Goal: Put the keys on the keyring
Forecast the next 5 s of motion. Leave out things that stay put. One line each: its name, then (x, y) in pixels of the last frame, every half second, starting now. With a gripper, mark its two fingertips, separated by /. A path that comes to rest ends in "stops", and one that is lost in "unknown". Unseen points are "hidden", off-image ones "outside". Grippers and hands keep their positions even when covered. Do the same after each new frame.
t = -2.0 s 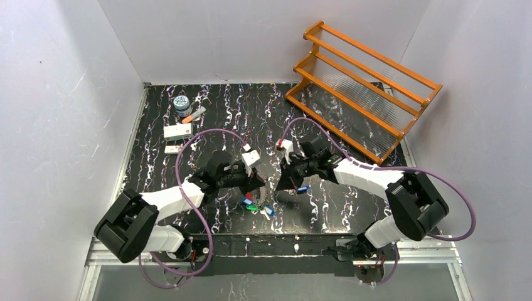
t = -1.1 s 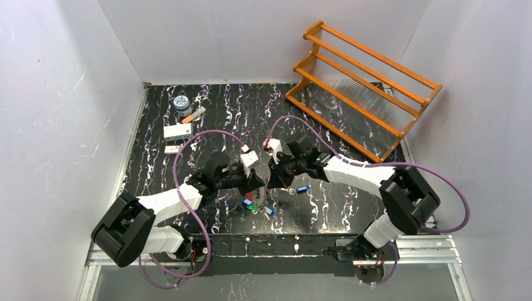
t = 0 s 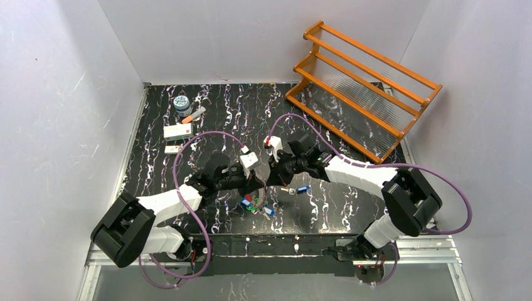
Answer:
metal keyring with coloured key tags: (258, 195) (259, 193) (259, 194) (259, 198) (261, 198) (263, 198) (263, 197) (265, 198) (265, 197) (268, 202) (272, 205)
robot's right gripper: (267, 183)/(267, 183) (269, 184)/(269, 184) (269, 184)/(269, 184) (267, 175)/(270, 169) (268, 188)/(269, 180) (273, 193)/(273, 184) (268, 190)/(268, 182) (267, 191)/(266, 184) (266, 188)/(266, 188) (273, 187)/(273, 187) (280, 192)/(280, 192)

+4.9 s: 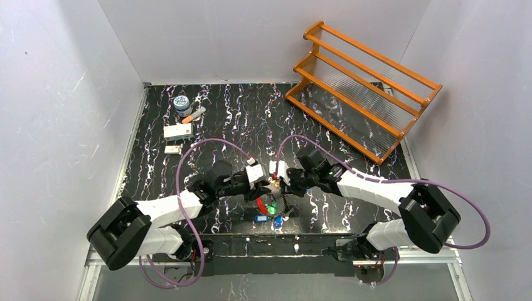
robot's right gripper: (281, 192)/(281, 192) (277, 190)/(277, 190) (277, 191)/(277, 191) (276, 191)/(276, 191) (276, 191)/(276, 191) (276, 191)/(276, 191) (277, 190)/(279, 178) (278, 192)/(278, 183) (275, 195)/(274, 189) stops

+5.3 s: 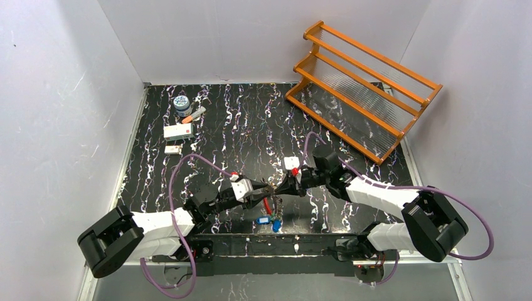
robot's left gripper: (269, 185)/(271, 192) (271, 189)/(273, 196) (275, 192)/(276, 198) (277, 193)/(278, 195) (277, 193)/(277, 194) (273, 191)/(274, 192) (271, 192)/(272, 193) (273, 193)/(273, 194) (273, 193)/(273, 194) (273, 193)/(273, 194) (270, 188)/(273, 194)

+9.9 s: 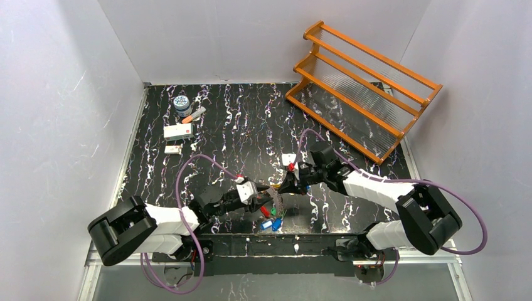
robot's left gripper: (270, 188)/(274, 197) (274, 193)/(276, 199) (274, 200)/(275, 203) (274, 200)/(275, 201) (272, 198)/(272, 199) stops

